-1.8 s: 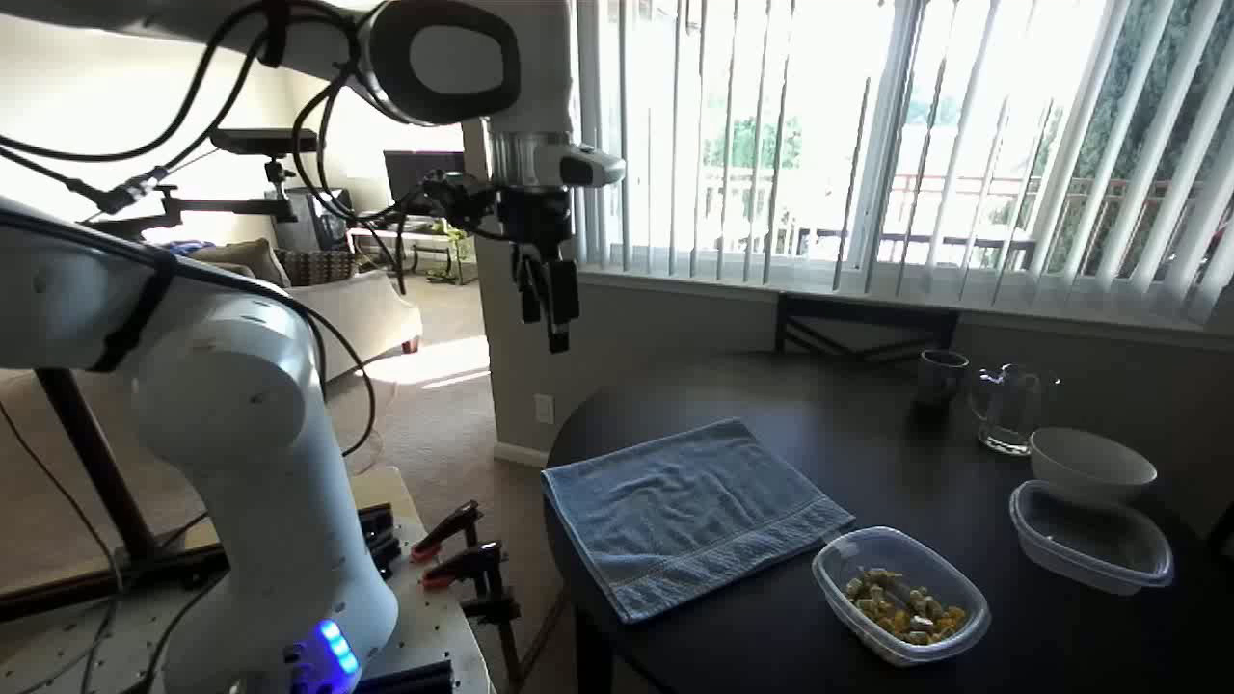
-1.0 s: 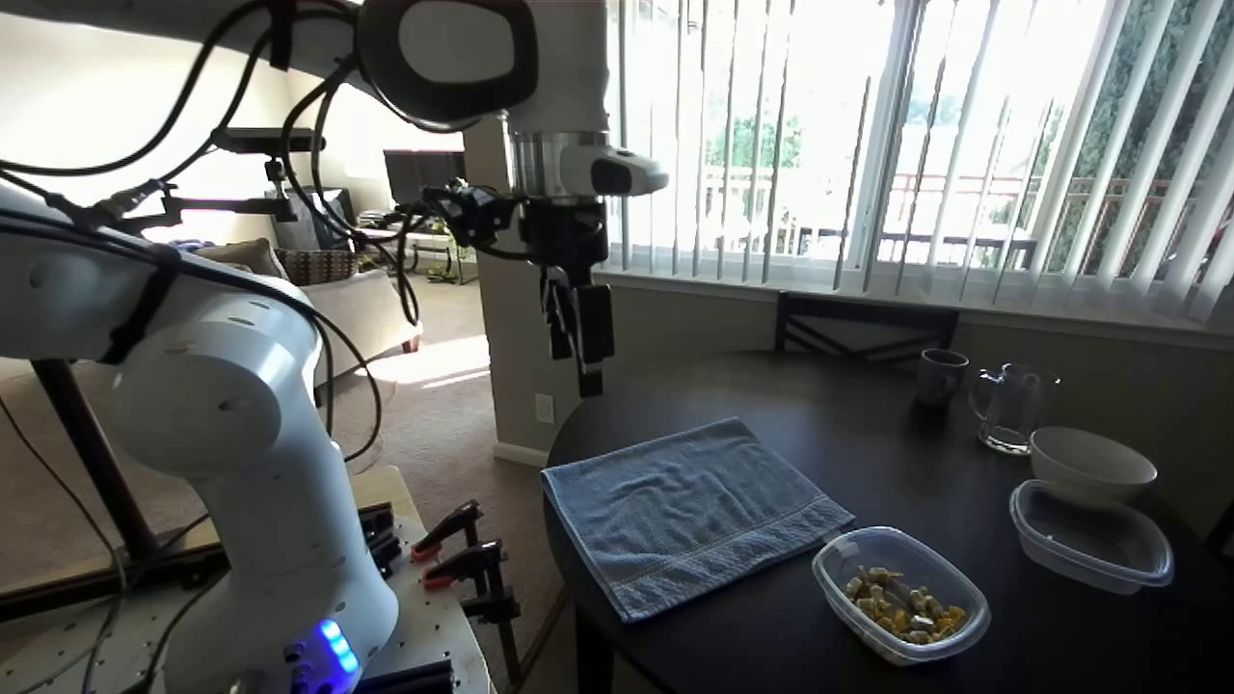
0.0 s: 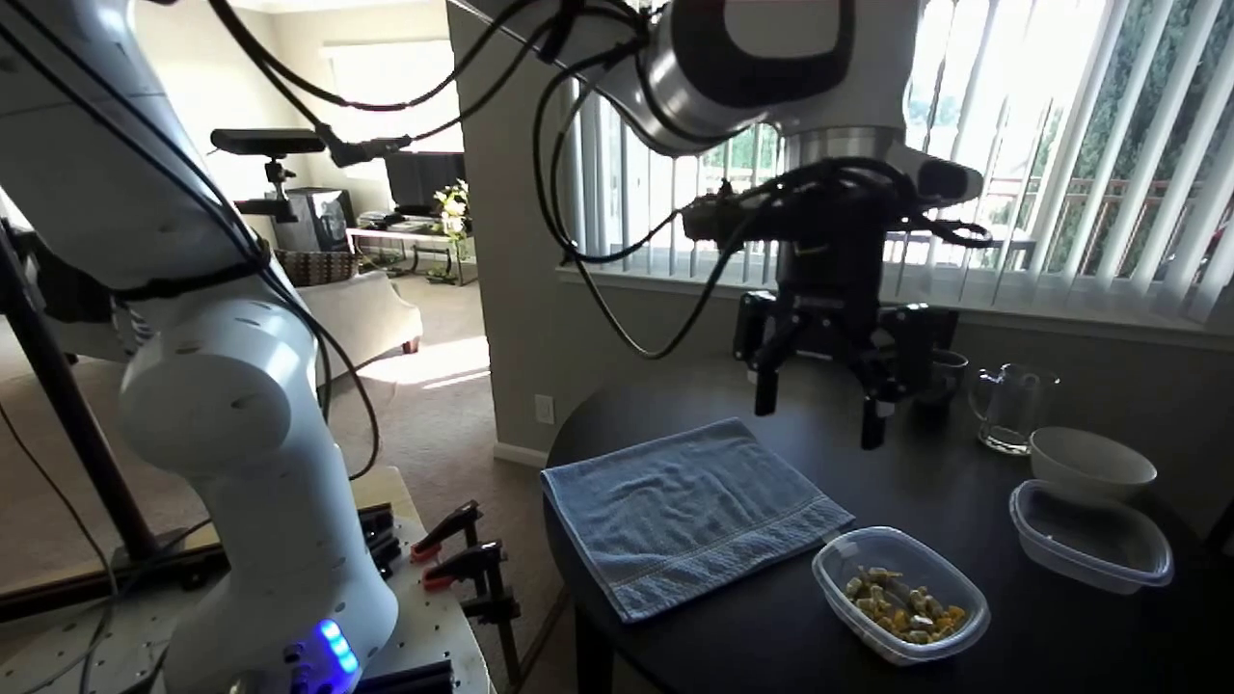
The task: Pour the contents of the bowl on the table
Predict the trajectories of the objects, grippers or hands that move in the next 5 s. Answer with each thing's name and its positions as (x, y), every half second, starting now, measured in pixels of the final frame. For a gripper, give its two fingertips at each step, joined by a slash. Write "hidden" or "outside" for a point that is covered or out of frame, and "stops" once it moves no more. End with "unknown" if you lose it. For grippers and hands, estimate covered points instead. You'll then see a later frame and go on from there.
gripper: (867, 445)/(769, 416) (932, 513)/(829, 471) (979, 458)/(876, 433) (983, 455)/(880, 431) (973, 434)/(902, 396) (953, 498)/(905, 445) (937, 514)/(893, 463) (889, 485)/(850, 441) (849, 531)/(819, 487) (846, 531)/(817, 494) (787, 495)/(771, 469)

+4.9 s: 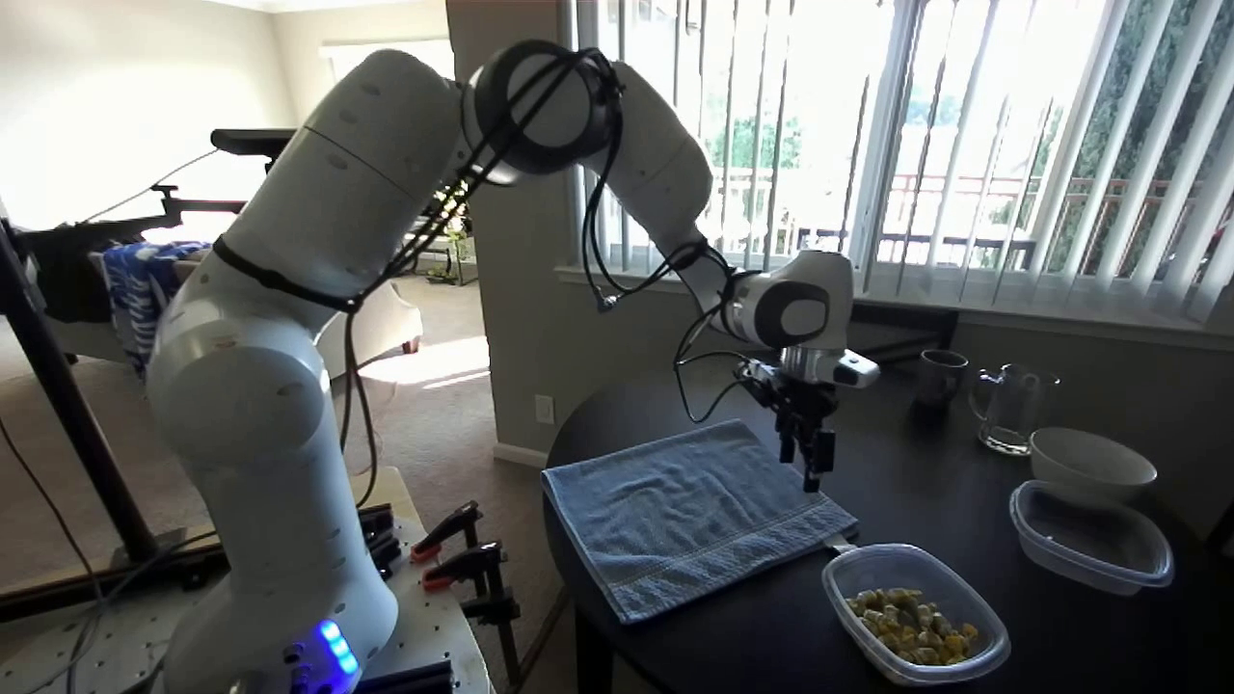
clear plastic food container: (914, 615) (914, 615) (914, 615) (914, 615) (914, 615) (914, 615) (901, 596) (882, 568) (872, 555) (873, 554) (897, 576)
gold wrapped candies: (912, 627) (912, 627) (912, 627) (912, 627) (912, 627) (912, 627) (897, 608) (873, 580) (861, 567) (861, 566) (881, 582)
gripper: (809, 492)/(788, 465) (765, 539)/(757, 507) (847, 569)/(826, 530) (937, 543)/(884, 504) (887, 525)/(840, 485) (861, 563)/(818, 519) (859, 561)/(816, 518) (836, 550)/(814, 527) (819, 535)/(819, 534) (823, 539)/(808, 523) (843, 555)/(810, 519)

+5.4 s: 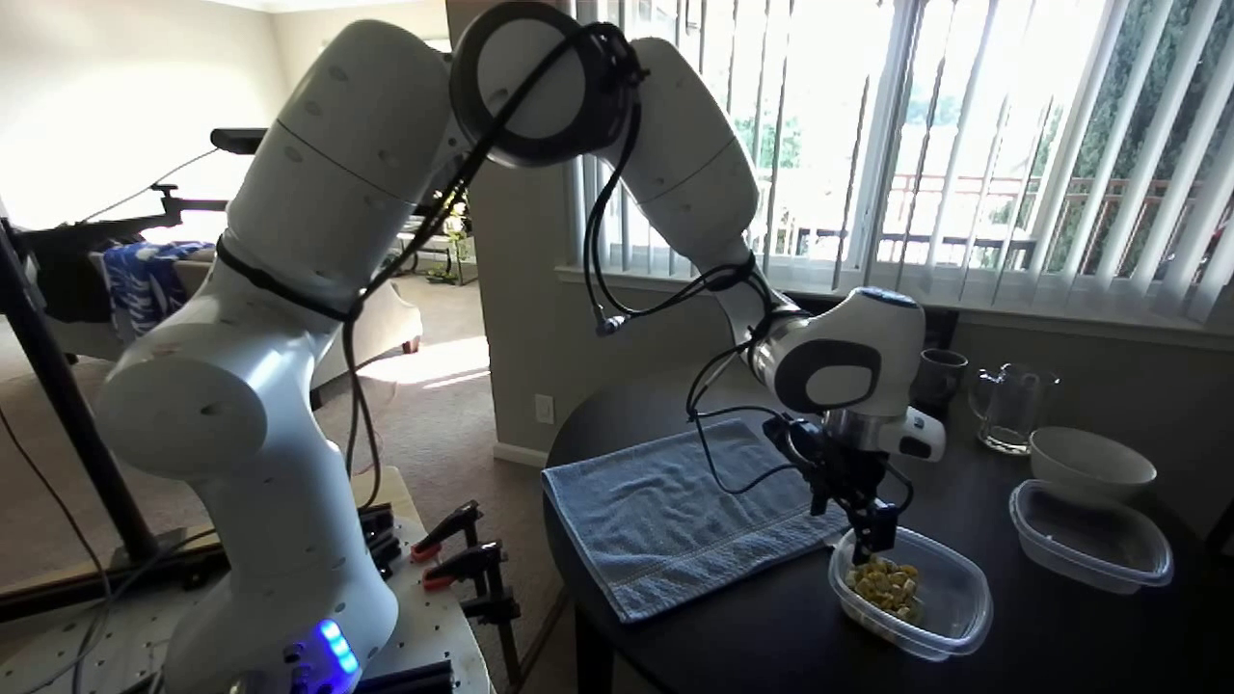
clear plastic food container: (910, 594) (910, 594) (910, 594) (908, 593) (895, 587) (865, 561) (810, 519) (794, 477) (799, 431) (815, 384) (831, 336)
gold wrapped candies: (885, 592) (885, 592) (885, 592) (884, 591) (876, 587) (851, 564) (810, 535) (795, 494) (800, 451) (815, 407) (829, 363)
gripper: (858, 562)/(819, 518) (881, 565)/(837, 522) (875, 557)/(826, 518) (863, 552)/(832, 531) (848, 541)/(841, 536) (834, 514)/(830, 511) (775, 466)/(772, 464) (760, 427)/(757, 426) (770, 417)/(768, 414) (781, 374)/(779, 372) (800, 308)/(798, 306)

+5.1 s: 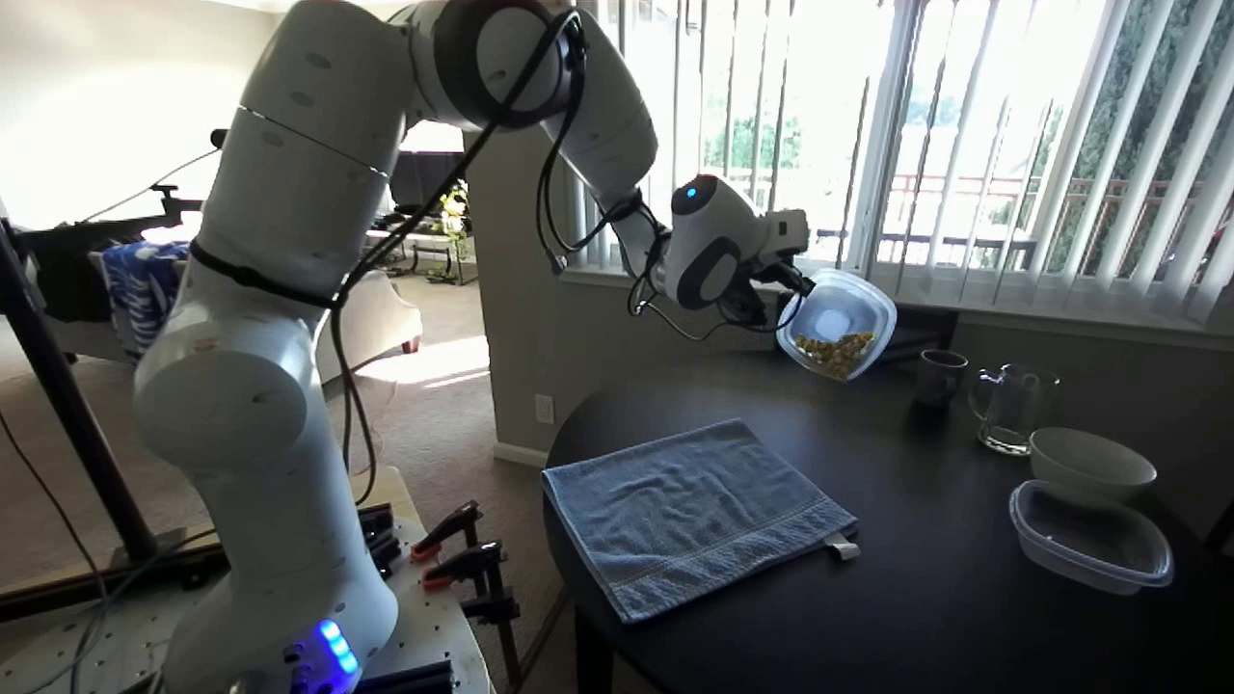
clear plastic food container: (835, 324) (840, 306) (850, 288) (893, 271) (899, 300) (902, 313) (897, 341) (884, 391) (871, 441) (866, 461) (866, 461)
gold wrapped candies: (833, 351) (834, 336) (837, 330) (840, 425) (843, 449) stops
gripper: (806, 291)/(803, 290) (814, 271)/(812, 268) (836, 251)/(835, 248) (884, 230)/(884, 226) (890, 268)/(888, 265) (888, 272)/(887, 269) (882, 280)/(874, 265) stops

